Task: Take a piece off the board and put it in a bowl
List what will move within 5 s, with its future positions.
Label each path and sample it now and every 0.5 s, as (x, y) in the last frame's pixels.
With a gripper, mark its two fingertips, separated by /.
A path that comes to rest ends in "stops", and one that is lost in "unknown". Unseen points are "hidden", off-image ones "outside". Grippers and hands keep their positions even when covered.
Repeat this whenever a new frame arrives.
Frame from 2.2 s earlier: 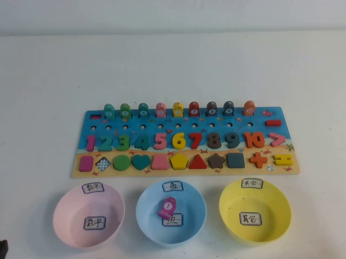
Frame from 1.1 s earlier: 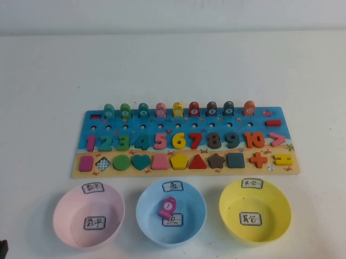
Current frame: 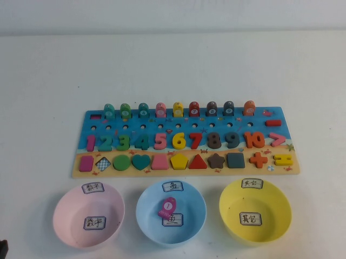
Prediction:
robot's right gripper: outside outside (295, 149)/(295, 149) (295, 170)/(296, 154) (287, 159)/(288, 142) (284, 167)/(284, 149) (288, 170)/(287, 154) (284, 159)/(284, 143) (283, 166)/(283, 151) (285, 165)/(285, 150) (284, 166)/(284, 152)

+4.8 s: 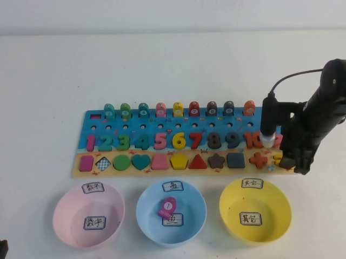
yellow equals-sign piece: (283, 160) (283, 160) (283, 160) (284, 160) (285, 163) (282, 145) (278, 127) (274, 108) (258, 191) (261, 223) (259, 224)
robot's right gripper: (283, 165)/(284, 151) (283, 169)/(284, 155) (283, 168)/(284, 155) (284, 165)/(285, 156) (287, 166)/(287, 157) (288, 161)/(288, 152) (283, 114)/(289, 106) (272, 116)/(282, 114) (257, 196)/(267, 195) (257, 211)/(267, 209) (260, 222)/(271, 219)

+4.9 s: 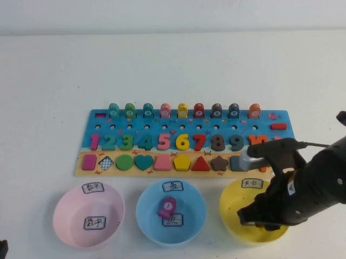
robot's right gripper: (259, 219)/(269, 216) (259, 221)/(272, 218) (250, 207)/(264, 203) (262, 178)/(263, 178) (297, 195)/(297, 195) (297, 181)/(297, 181) outside outside outside outside outside

